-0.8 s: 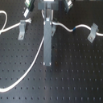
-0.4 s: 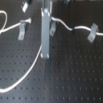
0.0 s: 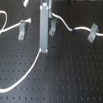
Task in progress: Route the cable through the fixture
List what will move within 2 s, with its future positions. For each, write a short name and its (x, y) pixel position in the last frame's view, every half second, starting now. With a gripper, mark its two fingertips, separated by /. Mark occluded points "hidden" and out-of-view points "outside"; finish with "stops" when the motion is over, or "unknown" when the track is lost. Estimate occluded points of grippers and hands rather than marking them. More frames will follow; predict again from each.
robot gripper: (46, 13)/(46, 11) (48, 13)/(48, 11) (49, 14)/(49, 11) (45, 11)/(46, 9) (44, 14)/(46, 12)

